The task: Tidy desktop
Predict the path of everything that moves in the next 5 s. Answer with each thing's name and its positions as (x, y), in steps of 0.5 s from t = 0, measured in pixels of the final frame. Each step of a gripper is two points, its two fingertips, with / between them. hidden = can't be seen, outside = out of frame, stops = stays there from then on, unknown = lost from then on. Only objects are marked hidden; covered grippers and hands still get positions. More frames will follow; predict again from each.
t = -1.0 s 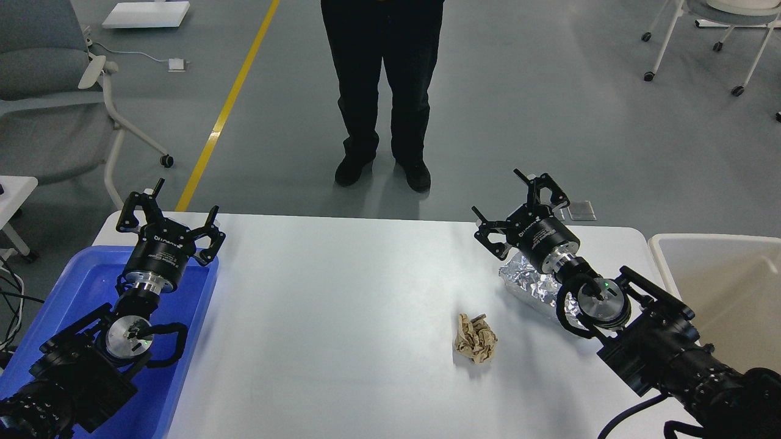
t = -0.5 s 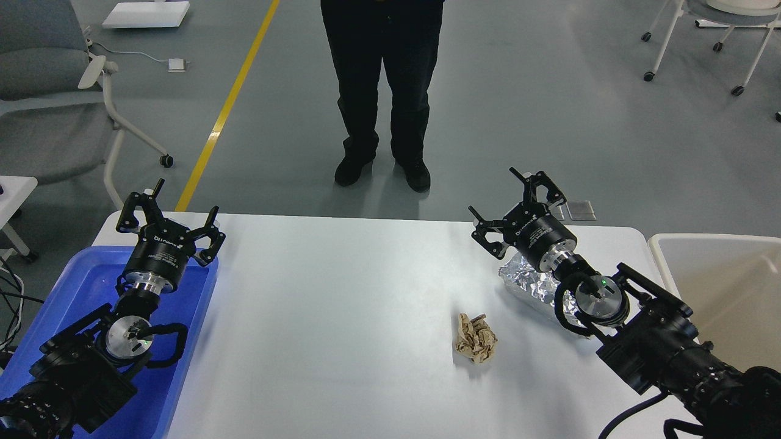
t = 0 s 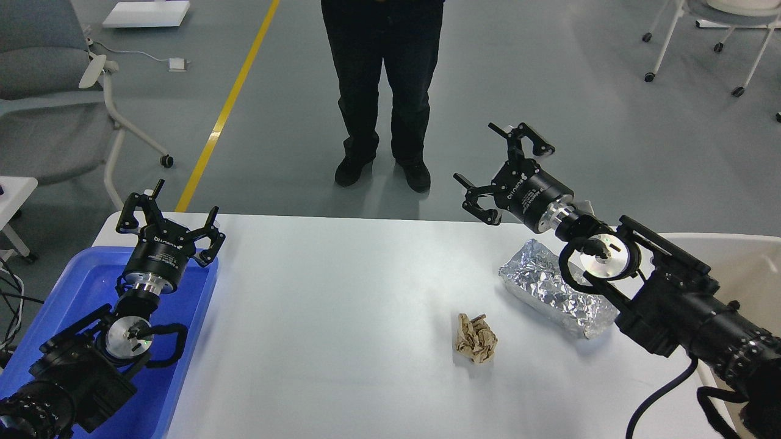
aluminum foil tray: (559, 288) (559, 288) (559, 288) (559, 288) (559, 288) (559, 288) (559, 288) (555, 289) (552, 281) (561, 244) (591, 207)
robot's right gripper: (497, 124)/(463, 168) (454, 131)/(454, 183) (494, 217)/(529, 234) (557, 259)/(599, 258) (586, 279)/(630, 277) (583, 299)/(627, 299) (585, 300)/(608, 302) (590, 295)/(590, 295) (588, 287)/(588, 287) (585, 260)/(585, 260) (631, 206)/(631, 206)

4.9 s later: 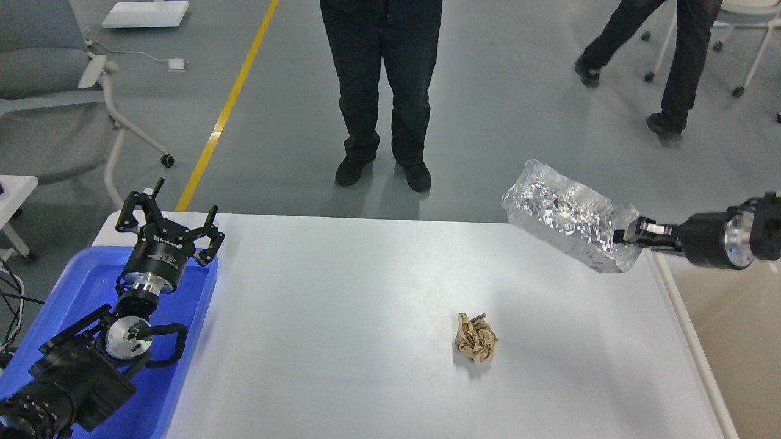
aluminum foil tray: (571, 216) (658, 175) hidden hidden hidden hidden (776, 296) hidden hidden hidden hidden
robot's right gripper: (615, 220)/(615, 220) (705, 187)/(705, 187) outside outside outside outside outside outside outside outside/(743, 216) (694, 83)/(637, 128)

